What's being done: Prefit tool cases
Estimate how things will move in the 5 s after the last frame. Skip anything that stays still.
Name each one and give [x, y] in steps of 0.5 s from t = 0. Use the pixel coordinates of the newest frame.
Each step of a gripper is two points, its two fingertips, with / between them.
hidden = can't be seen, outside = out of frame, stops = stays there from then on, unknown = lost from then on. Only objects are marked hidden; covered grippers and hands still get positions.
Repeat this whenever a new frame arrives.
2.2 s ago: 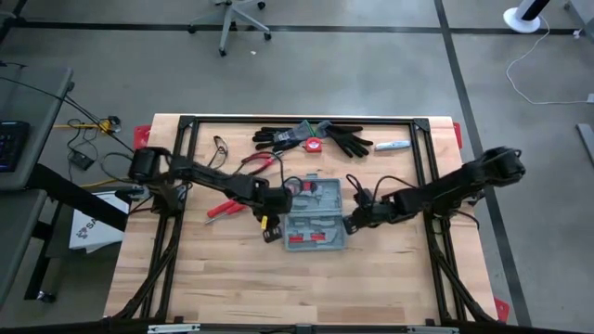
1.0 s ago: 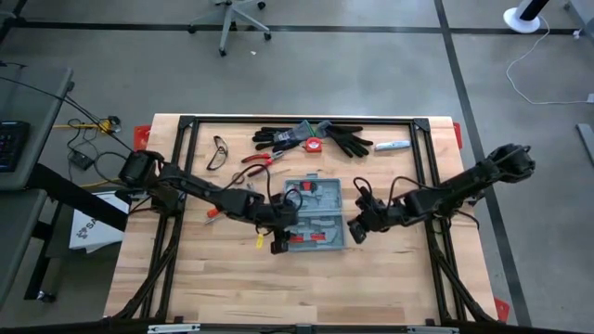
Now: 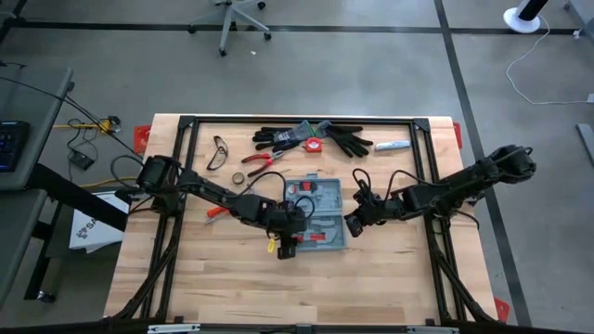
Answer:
robot's right gripper: [345, 218]/[345, 218] [345, 218]/[345, 218] [346, 218]/[346, 218] [346, 218]/[346, 218] [347, 218]/[347, 218] [347, 218]/[347, 218] [348, 218]/[348, 218] [345, 218]/[345, 218] [338, 226]/[338, 226] [334, 234]/[334, 234] [333, 234]/[333, 234]

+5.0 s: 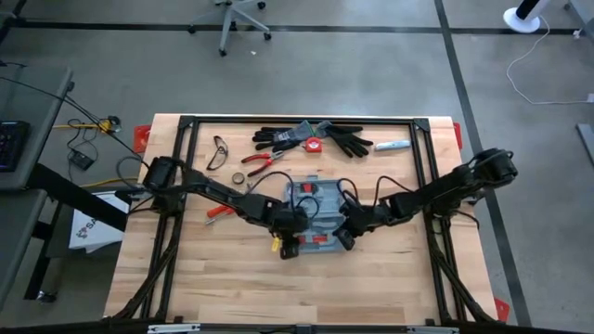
grey plastic tool case: [316, 215] [316, 216] [316, 216] [316, 216] [316, 216] [314, 219] [312, 224] [312, 225] [313, 226] [314, 227] [309, 229]
small red and black tool holder: [310, 187] [310, 188] [310, 188] [310, 188] [310, 188] [308, 191] [305, 195] stops
robot's left gripper: [299, 230]/[301, 242] [289, 200]/[293, 211] [279, 187]/[284, 196] [282, 181]/[286, 190] [281, 183]/[286, 192] [286, 184]/[290, 193] [285, 188]/[290, 196] [285, 189]/[290, 197] [286, 188]/[290, 197] [288, 195]/[293, 204] [288, 195]/[292, 204]
robot's right gripper: [333, 234]/[333, 234] [328, 211]/[328, 211] [317, 181]/[317, 181] [307, 187]/[310, 185] [317, 189]/[321, 186] [315, 190]/[319, 187] [302, 194]/[305, 193] [309, 198]/[313, 196] [311, 197]/[315, 195] [313, 200]/[317, 197] [304, 202]/[307, 201]

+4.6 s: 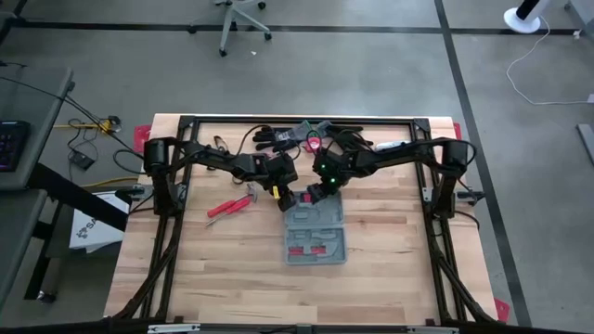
robot's left gripper: [289, 195]/[293, 204] [288, 196]/[292, 205] [290, 196]/[294, 204] [290, 196]/[294, 204] [290, 196]/[294, 204] [290, 195]/[294, 203] [286, 189]/[289, 196] [276, 198]/[278, 205] [279, 201]/[282, 206] stops
robot's right gripper: [312, 201]/[316, 199] [303, 203]/[307, 201] [295, 205]/[298, 204] [308, 198]/[312, 197] [305, 204]/[309, 203] [300, 205]/[304, 204] [303, 202]/[307, 201] [306, 199]/[310, 198] [310, 200]/[314, 199] [306, 204]/[311, 202] [304, 206]/[308, 204]

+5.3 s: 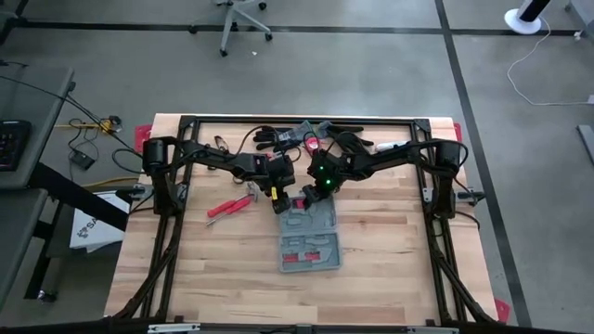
grey plastic tool case: [308, 233] [292, 242] [291, 243] [291, 244] [291, 250] [291, 255] [292, 256] [294, 255] [296, 254] [303, 256] [307, 257]
small red and black tool holder: [302, 203] [296, 206] [293, 204] [291, 204] [291, 211] [292, 216] [293, 216] [294, 216] [294, 215] [297, 220] [296, 223]
robot's left gripper: [282, 201]/[284, 206] [282, 199]/[285, 204] [284, 199]/[286, 204] [285, 203]/[287, 207] [288, 207]/[289, 211] [288, 209]/[290, 213] [289, 209]/[290, 213] [289, 208]/[291, 212] [289, 210]/[291, 213] [293, 212]/[294, 215] [293, 218]/[294, 223]
robot's right gripper: [302, 207]/[307, 206] [297, 207]/[300, 206] [290, 202]/[292, 202] [295, 198]/[298, 197] [299, 202]/[302, 200] [303, 211]/[306, 209] [319, 221]/[321, 216] [321, 229]/[323, 223] [327, 227]/[330, 222] stops

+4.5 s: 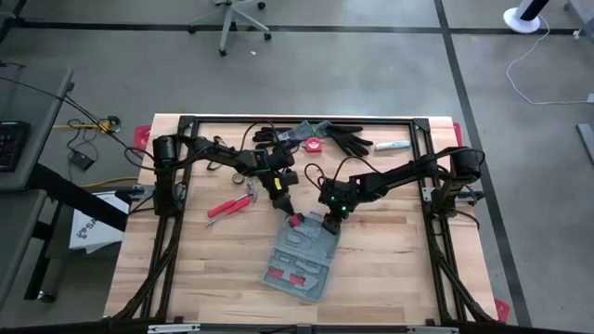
grey plastic tool case: [303, 256] [307, 257] [315, 258] [314, 254] [305, 243] [303, 238] stops
small red and black tool holder: [297, 220] [296, 223] [296, 228] [294, 223] [293, 211] [294, 204] [295, 204] [297, 206] [298, 207] [300, 209] [303, 202]
robot's left gripper: [293, 212]/[294, 215] [293, 218]/[294, 223] [293, 222]/[293, 226] [292, 222]/[293, 226] [295, 205]/[297, 209] [290, 202]/[292, 208] [291, 205]/[293, 211] [291, 202]/[293, 208] [294, 205]/[295, 210] [296, 208]/[295, 214] [300, 203]/[300, 205]
robot's right gripper: [324, 225]/[327, 220] [323, 224]/[326, 219] [321, 221]/[325, 217] [320, 217]/[324, 213] [320, 209]/[325, 206] [320, 206]/[325, 203] stops

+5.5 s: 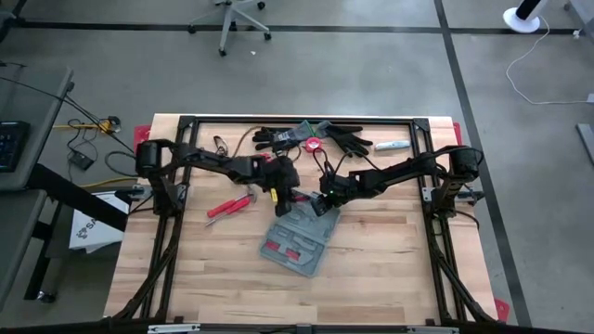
grey plastic tool case: [300, 233] [300, 233] [300, 233] [300, 233] [300, 233] [298, 233] [295, 232] [295, 232] [295, 232] [308, 227] [321, 222]
small red and black tool holder: [298, 197] [293, 163] [287, 136] [280, 139] stops
robot's left gripper: [296, 199]/[296, 199] [289, 161]/[289, 161] [288, 137]/[288, 137] [275, 143]/[277, 143] [265, 133]/[270, 135] [265, 169]/[266, 172] [261, 198]/[262, 200] [269, 230]/[270, 233] [282, 239]/[283, 243] [292, 244]/[293, 247] [315, 229]/[316, 231]
robot's right gripper: [318, 205]/[323, 202] [318, 205]/[323, 202] [317, 205]/[323, 202] [317, 205]/[322, 202] [317, 205]/[322, 202] [314, 204]/[319, 200] [317, 198]/[321, 194] [324, 229]/[328, 224] [331, 251]/[335, 246] [337, 259]/[341, 253] [339, 257]/[343, 252]

